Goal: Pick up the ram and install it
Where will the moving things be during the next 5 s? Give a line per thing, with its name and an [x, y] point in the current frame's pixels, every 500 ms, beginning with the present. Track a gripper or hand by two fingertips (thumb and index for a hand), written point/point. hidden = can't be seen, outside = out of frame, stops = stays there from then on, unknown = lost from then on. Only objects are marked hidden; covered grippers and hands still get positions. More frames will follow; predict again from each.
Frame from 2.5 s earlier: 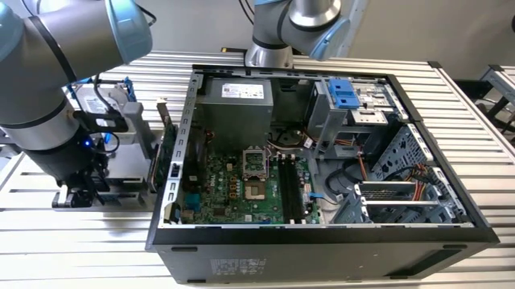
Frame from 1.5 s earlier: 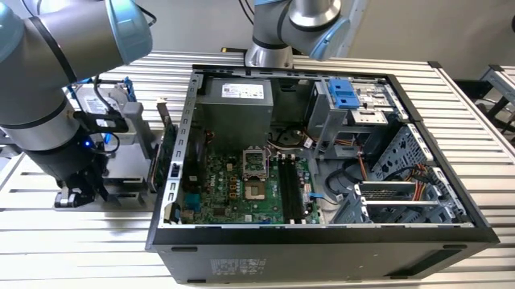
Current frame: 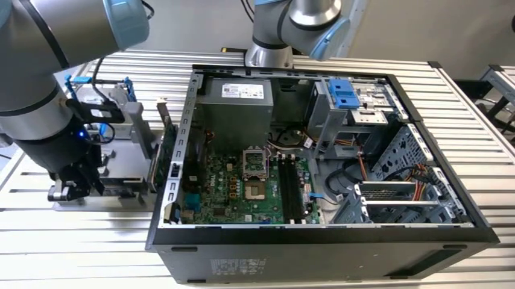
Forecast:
RAM stick: [96, 189] [93, 187] [89, 185] [86, 182] [83, 180] [82, 179] [80, 177] [78, 176] [75, 172] [72, 169] [69, 165]
gripper: [96, 192]/[96, 192] [93, 188]/[93, 188] [91, 185]/[91, 185] [89, 182]/[89, 182] [88, 181]/[88, 181] [88, 181]/[88, 181] [87, 179]/[87, 179] [85, 176]/[85, 176] [83, 173]/[83, 173] [80, 170]/[80, 170] [78, 166]/[78, 166]

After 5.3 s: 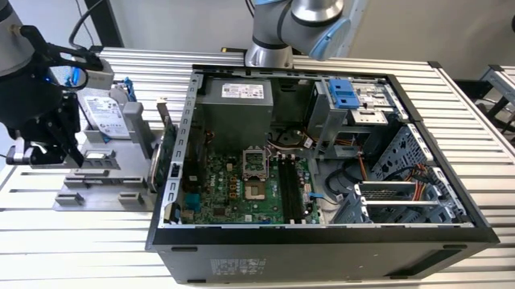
RAM stick: [67, 163] [64, 158] [62, 152] [59, 147] [56, 143] [53, 138] [50, 135] [47, 131] [44, 127] [52, 126] [66, 126]
gripper: [76, 164]/[76, 164] [72, 158]/[72, 158] [68, 153]/[68, 153] [64, 146]/[64, 146] [59, 139]/[59, 139] [58, 137]/[58, 137] [57, 136]/[57, 136] [52, 130]/[52, 130] [49, 125]/[49, 125] [54, 125]/[54, 125] [73, 125]/[73, 125]

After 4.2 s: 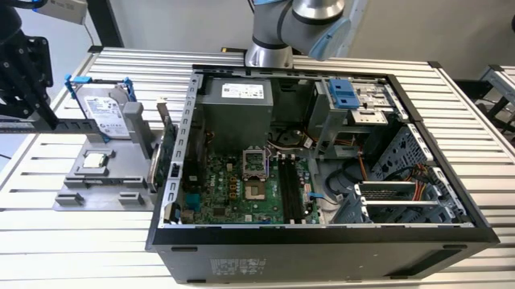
RAM stick: [43, 126] [57, 126] [70, 126] [80, 126] [93, 126] [109, 127] [126, 128] [140, 128] [154, 129] [167, 129] [182, 130]
gripper: [49, 125]/[49, 125] [68, 125]/[68, 125] [76, 125]/[76, 125] [86, 125]/[86, 125] [99, 126]/[99, 126] [116, 126]/[116, 126] [131, 127]/[131, 127] [146, 127]/[146, 127] [160, 128]/[160, 128] [174, 129]/[174, 129] [188, 129]/[188, 129]

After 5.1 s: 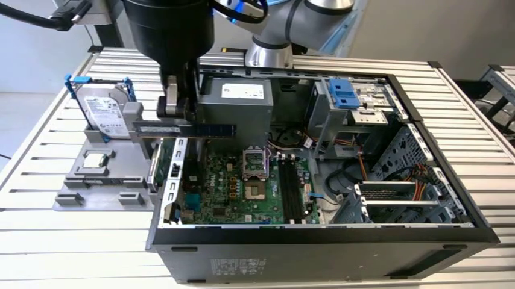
RAM stick: [185, 130] [197, 131] [207, 131] [218, 132] [226, 132] [236, 132] [243, 133] [251, 133] [256, 134] [258, 134] [261, 134]
gripper: [190, 130]/[190, 130] [202, 130]/[202, 130] [214, 131]/[214, 131] [224, 132]/[224, 132] [232, 132]/[232, 132] [241, 133]/[241, 133] [249, 133]/[249, 133] [255, 134]/[255, 134] [261, 134]/[261, 134] stops

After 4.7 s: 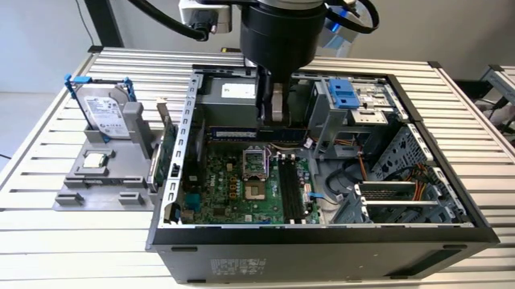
RAM stick: [259, 134] [263, 134] [267, 135] [270, 135] [278, 135] [288, 136] [299, 136] [306, 135] [310, 130] [313, 126] [315, 123]
human hand: outside outside outside outside outside [459, 59]/[452, 62] [444, 59]/[437, 62] [434, 59]/[428, 62] [433, 59]/[426, 61] [432, 59]/[424, 61] [439, 60]/[432, 62]
gripper: [264, 134]/[264, 134] [265, 134]/[265, 134] [270, 135]/[270, 135] [275, 135]/[275, 135] [281, 135]/[281, 135] [291, 135]/[291, 135] [303, 135]/[303, 135] [309, 135]/[309, 135] [312, 130]/[312, 130] [315, 125]/[315, 125] [319, 123]/[319, 123]

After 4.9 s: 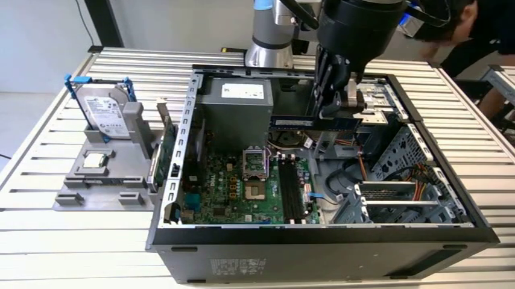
human hand: [430, 59]/[423, 61] [472, 62]/[464, 64] [503, 62]/[496, 66] [495, 57]/[488, 62] [488, 52]/[480, 58] [480, 47]/[472, 54] [472, 42]/[464, 50] [470, 38]/[463, 45] outside outside outside

